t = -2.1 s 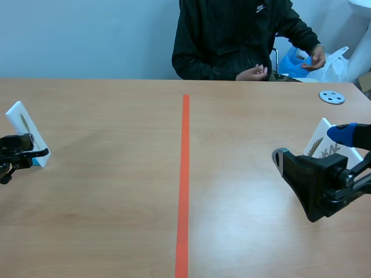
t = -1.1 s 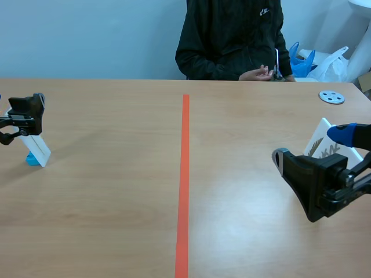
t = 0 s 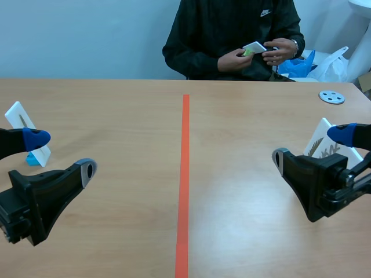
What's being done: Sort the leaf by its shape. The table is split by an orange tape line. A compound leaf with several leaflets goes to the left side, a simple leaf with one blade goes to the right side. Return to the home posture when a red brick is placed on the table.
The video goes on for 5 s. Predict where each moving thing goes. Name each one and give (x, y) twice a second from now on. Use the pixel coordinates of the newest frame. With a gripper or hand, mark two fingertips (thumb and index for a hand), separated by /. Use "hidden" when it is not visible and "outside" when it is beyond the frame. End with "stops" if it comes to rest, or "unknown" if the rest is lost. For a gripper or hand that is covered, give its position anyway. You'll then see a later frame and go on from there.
small white card with palmate leaf: (254, 49) (200, 121) (172, 176) (179, 193) (179, 193) (179, 193) (179, 193) (179, 193) (179, 193) (180, 194) (182, 195)
hand on the left: (245, 51)/(253, 54) (208, 119)/(192, 118) (190, 175)/(158, 170) (221, 138)/(203, 139) (263, 57)/(267, 66) (271, 68)/(272, 76) (274, 75)/(272, 81) stops
hand on the right: (264, 44)/(262, 54) (281, 68)/(282, 74) (290, 82)/(294, 85) (289, 82)/(292, 85) (283, 81)/(286, 84) (274, 78)/(278, 82) stops
robot's left gripper: (44, 137)/(86, 160) (51, 138)/(92, 160) (50, 138)/(92, 159) (51, 142)/(93, 163) (57, 145)/(97, 175) (96, 158)/(132, 196) (123, 167)/(151, 201) (148, 173)/(175, 208) (160, 176)/(187, 208) (169, 184)/(183, 202) (177, 189)/(187, 201)

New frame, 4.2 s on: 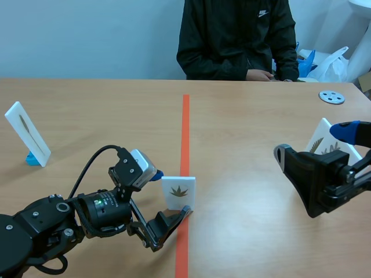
small white card with palmate leaf: (179, 193) (181, 194) (183, 195) (173, 188) (112, 151) (57, 149) (46, 154) (34, 160) (26, 163) (21, 163) (24, 166)
red and green toy brick stack: hidden hidden hidden hidden hidden hidden hidden (310, 76) (299, 77) (282, 77) (277, 78)
hand on the right: (274, 81)/(278, 83) (274, 81)/(278, 83) (274, 81)/(278, 83) (274, 81)/(278, 83) (278, 77)/(281, 81) (293, 63)/(294, 71) (300, 69)/(304, 73) (306, 75)/(314, 74) (297, 77)/(306, 77) (279, 77)/(287, 81) (277, 78)/(285, 82)
robot's left gripper: (161, 176)/(184, 204) (175, 187)/(188, 204) (184, 192)/(187, 195) (183, 181)/(183, 182) (105, 153)/(105, 153) (58, 139)/(58, 139) (44, 144)/(44, 144) (31, 152)/(31, 152) (22, 156)/(23, 156) (18, 158)/(18, 157) (16, 158)/(19, 157)

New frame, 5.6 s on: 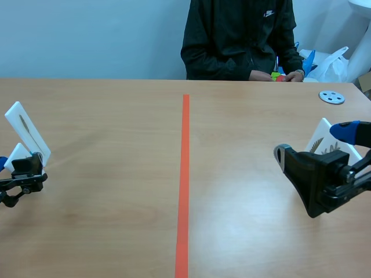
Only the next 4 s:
red and green toy brick stack: (277, 78) (277, 78) (278, 79) (279, 80) (268, 67) (221, 101) (180, 186) (186, 195) (187, 195)
hand on the left: (271, 76)/(273, 81) (271, 76)/(273, 81) (271, 76)/(274, 81) (273, 76)/(277, 81) (262, 64)/(266, 72) (228, 96)/(214, 100) (206, 183)/(164, 173) (213, 189)/(174, 178) outside
hand on the right: (281, 79)/(287, 82) (283, 80)/(288, 83) (284, 81)/(288, 83) (285, 81)/(289, 83) (286, 81)/(290, 83) (286, 81)/(290, 84) (286, 81)/(290, 84) (286, 82)/(290, 85) (281, 37)/(285, 34)
robot's left gripper: (4, 158)/(33, 154) outside/(33, 119) (20, 89)/(70, 107) (65, 129)/(110, 145) (94, 136)/(139, 166) (93, 132)/(139, 161) stops

